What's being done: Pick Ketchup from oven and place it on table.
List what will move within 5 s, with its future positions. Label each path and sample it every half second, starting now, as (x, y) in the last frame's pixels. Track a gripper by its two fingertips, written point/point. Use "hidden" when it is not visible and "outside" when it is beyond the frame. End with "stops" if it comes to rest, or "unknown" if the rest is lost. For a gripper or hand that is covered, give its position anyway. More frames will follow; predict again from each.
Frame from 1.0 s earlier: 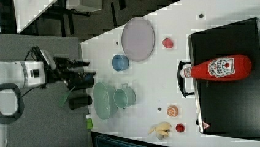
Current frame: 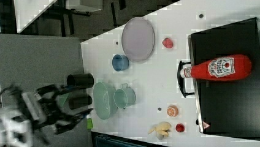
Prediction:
red ketchup bottle: (219, 68) (219, 68) (219, 68) (221, 70) (225, 72) (208, 72) (182, 71) (142, 69) (96, 66) (118, 74) (138, 81)
black two-finger gripper: (79, 87)/(93, 109) (139, 78)/(149, 105) (200, 69)/(204, 101) (215, 56)/(216, 86) (222, 59)/(221, 84) (208, 60)/(206, 84) (184, 60)/(182, 83) (141, 59)/(145, 80) (90, 60)/(101, 77) (115, 69)/(123, 83) (137, 76)/(143, 88)

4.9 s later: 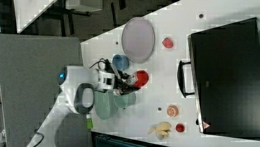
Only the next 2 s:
red ketchup bottle: (134, 81) (151, 83) (156, 84) stops
black two-finger gripper: (133, 76)/(139, 87) (150, 77)/(156, 89) (136, 70)/(143, 84) (100, 62)/(109, 79) (59, 59)/(69, 79)

